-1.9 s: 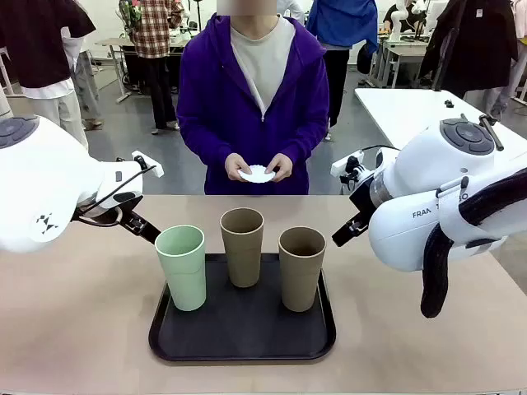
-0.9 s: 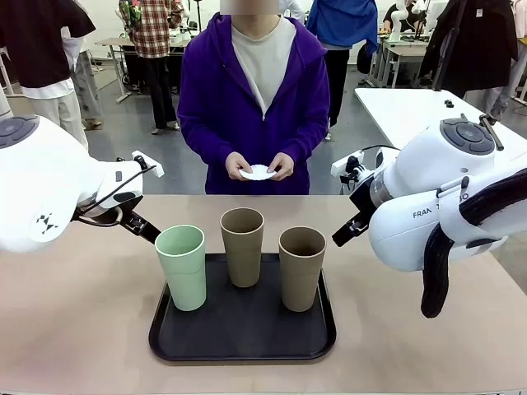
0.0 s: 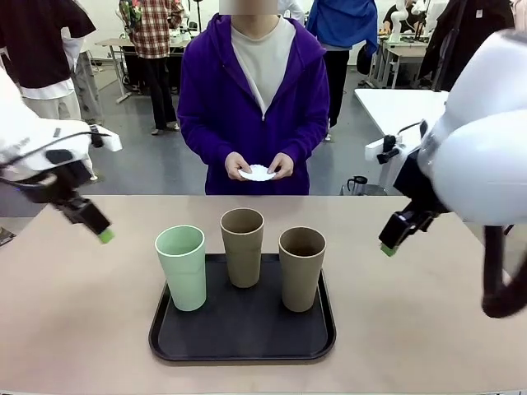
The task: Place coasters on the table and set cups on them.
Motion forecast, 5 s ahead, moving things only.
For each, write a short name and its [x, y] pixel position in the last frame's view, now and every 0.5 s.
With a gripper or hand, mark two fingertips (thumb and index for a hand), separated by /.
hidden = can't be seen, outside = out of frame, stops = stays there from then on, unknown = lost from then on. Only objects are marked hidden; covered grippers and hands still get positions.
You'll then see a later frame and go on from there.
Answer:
white scalloped coaster: [258, 174] [258, 173] [257, 171] [256, 170] [255, 171] [261, 170] [312, 191] [373, 219] [395, 231] stops
white scalloped coaster: [258, 173] [258, 172] [257, 170] [256, 170] [255, 170] [252, 170] [252, 169] [253, 168] [255, 169] [246, 173] [240, 175]
white scalloped coaster: [258, 173] [258, 172] [257, 170] [256, 170] [255, 170] [251, 170] [251, 169] [252, 167] [254, 168] [246, 173] [240, 174]
hand on the left: [251, 172]/[248, 179] [250, 171]/[248, 179] [249, 170]/[249, 177] [249, 169]/[248, 176] [247, 170]/[249, 177] [243, 170]/[247, 176] [243, 169]/[247, 174] [244, 168]/[249, 173] [247, 169]/[251, 175] [238, 173]/[238, 180] [232, 176]/[230, 182]
hand on the right: [268, 172]/[272, 179] [268, 171]/[272, 178] [268, 170]/[271, 176] [268, 169]/[270, 176] [268, 169]/[267, 176] [276, 166]/[269, 173] [320, 184]/[318, 188] [373, 208]/[378, 207] [340, 200]/[349, 204] [274, 181]/[276, 188] [250, 174]/[247, 183]
robot's left gripper: [112, 239]/[85, 220] [81, 249]/[55, 229] [82, 240]/[63, 234] outside/[10, 241] outside outside/[1, 223] outside/[1, 228] stops
robot's right gripper: [417, 229]/[385, 250] [440, 235]/[405, 261] [440, 230]/[403, 235] [489, 231]/[483, 192] [502, 232]/[520, 185] [501, 237]/[516, 191] [499, 238]/[512, 192] [499, 238]/[512, 193] [499, 238]/[512, 193] [499, 238]/[512, 193] [496, 216]/[490, 186]

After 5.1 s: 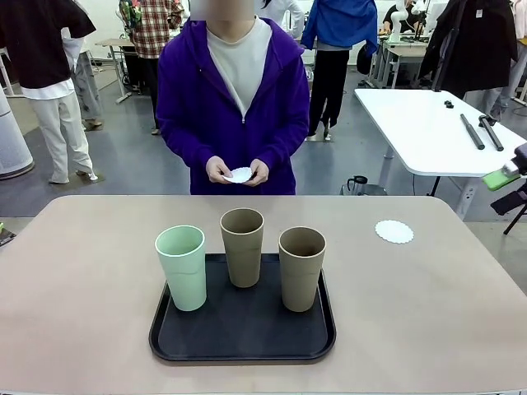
white scalloped coaster: [240, 175] [240, 176] [249, 176] stops
white scalloped coaster: [240, 174] [240, 175] [249, 176] stops
hand on the left: [231, 176]/[230, 182] [233, 176]/[231, 183] [241, 175]/[240, 182] [247, 175]/[244, 182] stops
hand on the right: [249, 174]/[246, 184] [251, 175]/[247, 184] [259, 176]/[259, 183] [258, 176]/[264, 183] stops
robot's right gripper: [494, 210]/[484, 186] [449, 211]/[434, 230] [443, 213]/[431, 236] [420, 226]/[441, 252] [391, 216]/[422, 248] [379, 219]/[413, 247] [381, 216]/[415, 245] [372, 218]/[389, 246] [353, 239]/[366, 263] [332, 245]/[343, 266] [329, 247]/[340, 269]

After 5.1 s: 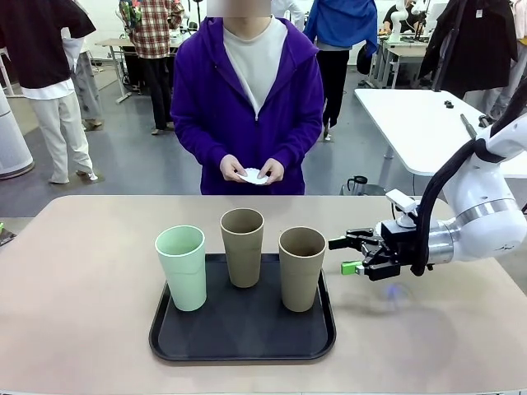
brown plastic cup: [301, 269] [301, 269] [301, 269] [301, 269] [301, 269] [301, 269] [299, 271] [296, 271] [313, 243] [338, 183] [352, 149]
robot's right gripper: [329, 247]/[340, 268] [324, 246]/[333, 268] [312, 250]/[320, 271] [313, 258]/[325, 280] [311, 261]/[326, 285] [300, 262]/[315, 285] [288, 269]/[305, 293] [280, 281]/[290, 295] [286, 259]/[297, 279] [323, 182]/[332, 197] [323, 167]/[327, 181]

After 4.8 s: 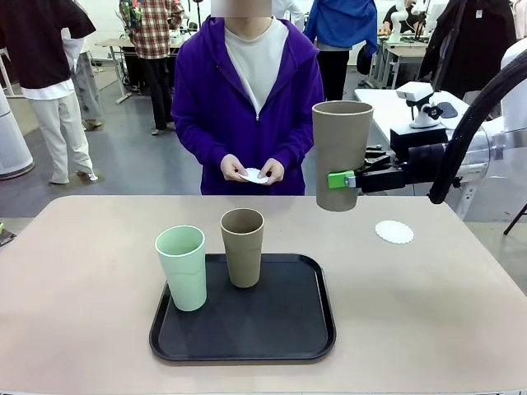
brown plastic cup: [340, 155] [370, 141] [400, 127] [424, 118] [437, 120] [437, 119] [417, 162] [406, 182] [402, 190] [403, 196] [403, 199]
robot's right gripper: [323, 167]/[327, 181] [332, 160]/[336, 171] [392, 130]/[394, 137] [412, 126]/[411, 133] [423, 129]/[421, 136] [423, 129]/[421, 135] [406, 164]/[404, 176] [395, 186]/[393, 200] [391, 195]/[389, 207] [393, 200]/[391, 210] [393, 203]/[392, 213]

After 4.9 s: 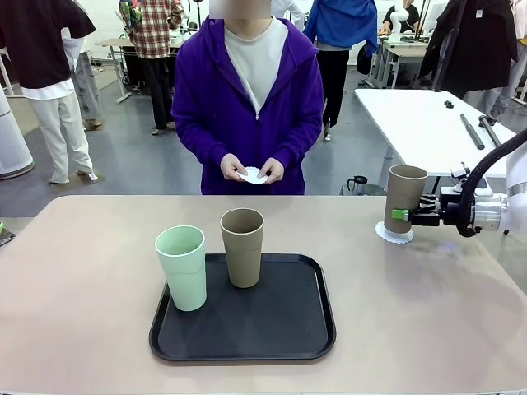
robot's right gripper: [393, 204]/[391, 213] [393, 203]/[392, 213] [390, 205]/[389, 216] [390, 207]/[389, 220] [392, 210]/[392, 224] [401, 212]/[400, 227] [421, 221]/[417, 232] [472, 198]/[451, 205] [476, 173]/[444, 185] [484, 156]/[447, 170] [486, 155]/[449, 170]

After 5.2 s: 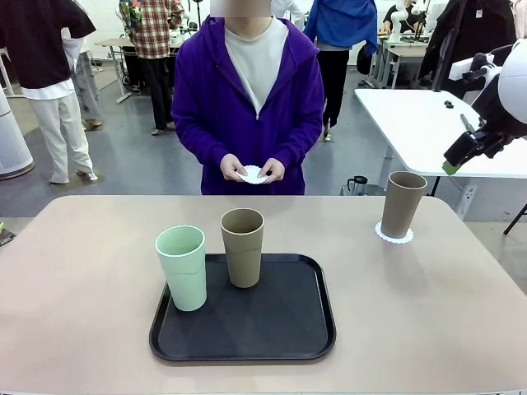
white scalloped coaster: [253, 174] [254, 175] [254, 175] [254, 175] [257, 173] [260, 170] [263, 189] [250, 226] stops
white scalloped coaster: [253, 174] [254, 175] [254, 175] [254, 175] [253, 173] [252, 170] [250, 164] [247, 164] [249, 164] [246, 167] [245, 167]
hand on the left: [247, 174]/[244, 181] [248, 175]/[245, 182] [248, 175]/[245, 182] [248, 175]/[245, 182] [246, 173]/[246, 179] [244, 170]/[248, 177] [243, 164]/[249, 170] [239, 164]/[245, 170] [242, 165]/[247, 171] [240, 168]/[246, 173] [239, 169]/[245, 174]
hand on the right: [259, 176]/[264, 183] [259, 176]/[265, 183] [259, 176]/[265, 183] [259, 176]/[265, 183] [267, 171]/[268, 178] [275, 166]/[271, 173] [274, 184]/[275, 191] [259, 210]/[264, 218] [263, 192]/[263, 202] [262, 184]/[258, 189] [255, 184]/[254, 189]
robot's right gripper: [485, 155]/[448, 170] [484, 158]/[448, 171] [490, 194]/[479, 182] [516, 214]/outside outside stops

